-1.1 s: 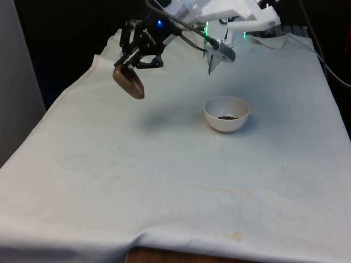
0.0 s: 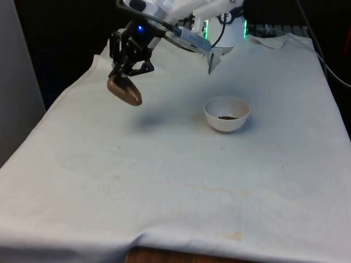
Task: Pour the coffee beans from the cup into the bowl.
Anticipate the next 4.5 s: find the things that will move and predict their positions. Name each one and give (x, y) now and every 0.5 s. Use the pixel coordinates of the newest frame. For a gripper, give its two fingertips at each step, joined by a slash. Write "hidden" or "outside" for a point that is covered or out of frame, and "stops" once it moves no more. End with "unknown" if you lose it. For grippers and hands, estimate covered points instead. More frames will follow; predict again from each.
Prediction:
brown wooden cup: (124, 90) (125, 94) (126, 101) (127, 106) (127, 108) (129, 112) (133, 117) (135, 122) (135, 125) (134, 125)
black robot gripper: (111, 77)/(117, 82) (111, 82)/(117, 86) (112, 90)/(118, 95) (113, 96)/(119, 101) (113, 99)/(119, 103) (115, 103)/(121, 108) (119, 110)/(123, 113) (121, 115)/(125, 118) (117, 111)/(132, 119) (112, 107)/(138, 118)

